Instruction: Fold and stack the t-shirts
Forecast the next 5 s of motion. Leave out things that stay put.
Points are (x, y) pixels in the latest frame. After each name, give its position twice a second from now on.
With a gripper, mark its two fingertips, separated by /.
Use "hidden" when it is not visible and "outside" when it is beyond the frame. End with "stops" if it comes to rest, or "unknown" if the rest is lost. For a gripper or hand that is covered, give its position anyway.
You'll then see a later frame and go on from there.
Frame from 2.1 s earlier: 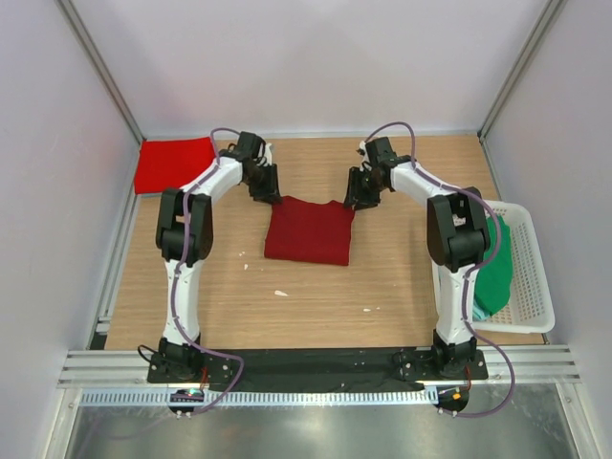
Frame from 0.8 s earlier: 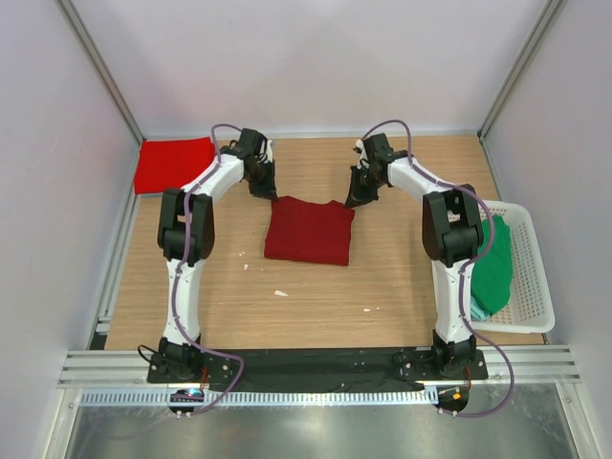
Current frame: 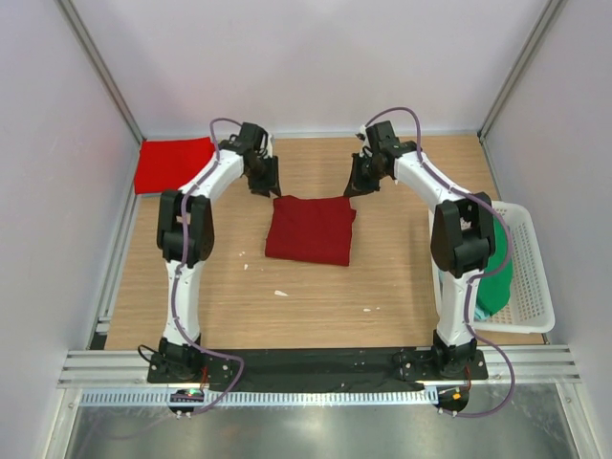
dark red folded t-shirt: (310, 229) (310, 230) (310, 228) (309, 222) (316, 210) (317, 209) (316, 210) (316, 211) (312, 212) (309, 240) (309, 254)
robot's left gripper: (273, 195)/(281, 194) (279, 203)/(283, 203) (275, 202)/(275, 202) (276, 190)/(276, 190) (279, 186)/(283, 185) (271, 165)/(276, 164) (286, 184)/(294, 182) (279, 212)/(288, 210) (274, 212)/(283, 209) (274, 251)/(281, 248) (269, 220)/(276, 217)
robot's right gripper: (347, 194)/(347, 195) (346, 195)/(347, 195) (347, 197)/(348, 197) (349, 189)/(349, 189) (353, 184)/(357, 185) (357, 180)/(369, 183) (344, 181)/(357, 186) (342, 200)/(359, 205) (334, 211)/(348, 217) (332, 242)/(346, 248) (343, 223)/(359, 227)

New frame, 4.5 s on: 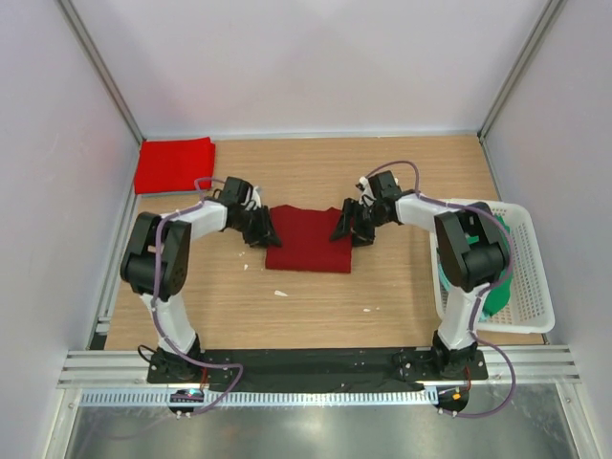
dark red folded t-shirt: (309, 239) (309, 253) (309, 255) (309, 255) (309, 255) (309, 255) (308, 254) (307, 254) (307, 246) (308, 237) (309, 227)
robot's left gripper: (276, 247)/(282, 244) (268, 222)/(275, 219) (270, 224)/(278, 222) (274, 227)/(281, 225) (276, 221)/(281, 220) (279, 222)/(279, 222) (275, 214)/(275, 214) (269, 223)/(269, 223) (266, 214)/(266, 214) (263, 212)/(263, 212) (275, 198)/(275, 198)
robot's right gripper: (331, 240)/(345, 245) (342, 225)/(359, 229) (347, 228)/(359, 230) (346, 228)/(354, 230) (347, 229)/(353, 229) (348, 228)/(349, 228) (347, 221)/(348, 221) (350, 223)/(350, 223) (347, 212)/(348, 212) (346, 205)/(346, 206) (349, 201)/(351, 201)

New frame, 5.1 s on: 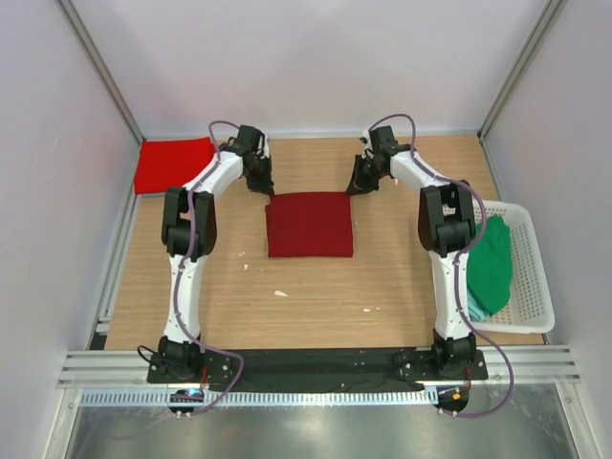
dark red folded t-shirt: (310, 225) (304, 224) (294, 223) (294, 223) (295, 223) (295, 225) (295, 227) (297, 227) (300, 227) (310, 221) (315, 218)
robot's left gripper: (273, 193)/(273, 193) (265, 186)/(265, 186) (242, 198)/(248, 196) (248, 196)/(252, 194) (287, 241)/(288, 240) (283, 227)/(286, 226) (265, 258)/(267, 256) (277, 242)/(280, 240) (263, 231)/(272, 226) (240, 221)/(253, 212) (223, 228)/(234, 219)
robot's right gripper: (349, 193)/(350, 193) (345, 190)/(346, 191) (338, 175)/(348, 178) (317, 196)/(326, 199) (317, 220)/(317, 220) (299, 213)/(300, 213) (315, 246)/(316, 247) (313, 233)/(314, 234) (319, 216)/(322, 220) (330, 200)/(334, 204) (297, 221)/(317, 208)

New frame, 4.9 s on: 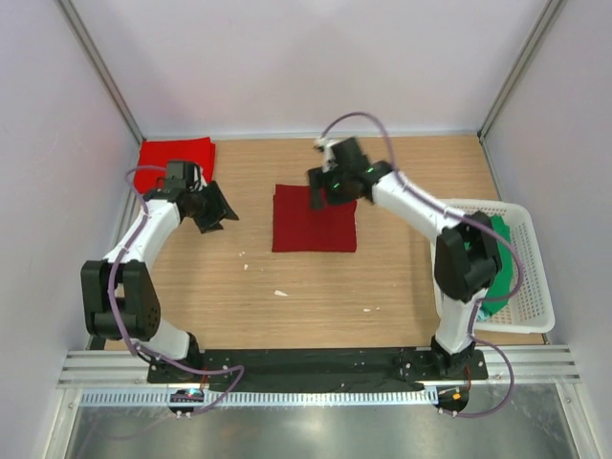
dark red folded t-shirt: (315, 218) (315, 218) (315, 218) (315, 218) (314, 218) (311, 218) (312, 218) (276, 198) (238, 182) (214, 166) (197, 155)
robot's left gripper: (225, 226)/(237, 217) (197, 227)/(210, 215) (192, 238)/(206, 220) (225, 237)/(235, 215) (264, 230)/(270, 203) (280, 221)/(285, 196) (285, 202)/(285, 202) (267, 167)/(267, 167) (226, 133)/(226, 133) (208, 120)/(208, 120) (189, 113)/(189, 113)
robot's right gripper: (311, 207)/(332, 201) (308, 267)/(314, 246) (300, 257)/(300, 246) (299, 239)/(299, 239) (305, 231)/(305, 230) (305, 223)/(305, 222) (306, 225)/(308, 217) (338, 231)/(359, 212) (347, 250)/(368, 233) (345, 253)/(365, 236) (342, 256)/(361, 240)

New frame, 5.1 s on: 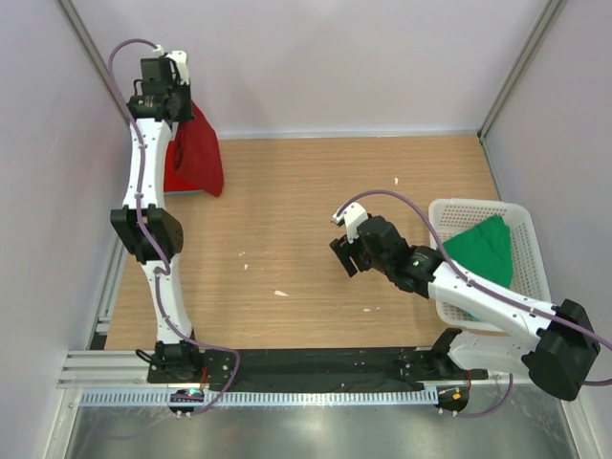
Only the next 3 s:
dark red folded t-shirt: (195, 153) (192, 145) (189, 147) (184, 150) (176, 162) stops
robot's left gripper: (188, 112)/(188, 112) (185, 104)/(185, 104) (179, 107)/(179, 107) (169, 110)/(169, 110) (137, 122)/(165, 117) (181, 117)/(212, 113) (282, 242)/(296, 230)
robot's right gripper: (341, 256)/(360, 240) (340, 257)/(359, 241) (340, 259)/(358, 243) (335, 259)/(353, 244) (327, 255)/(345, 242) (332, 247)/(354, 237) (344, 258)/(372, 264)

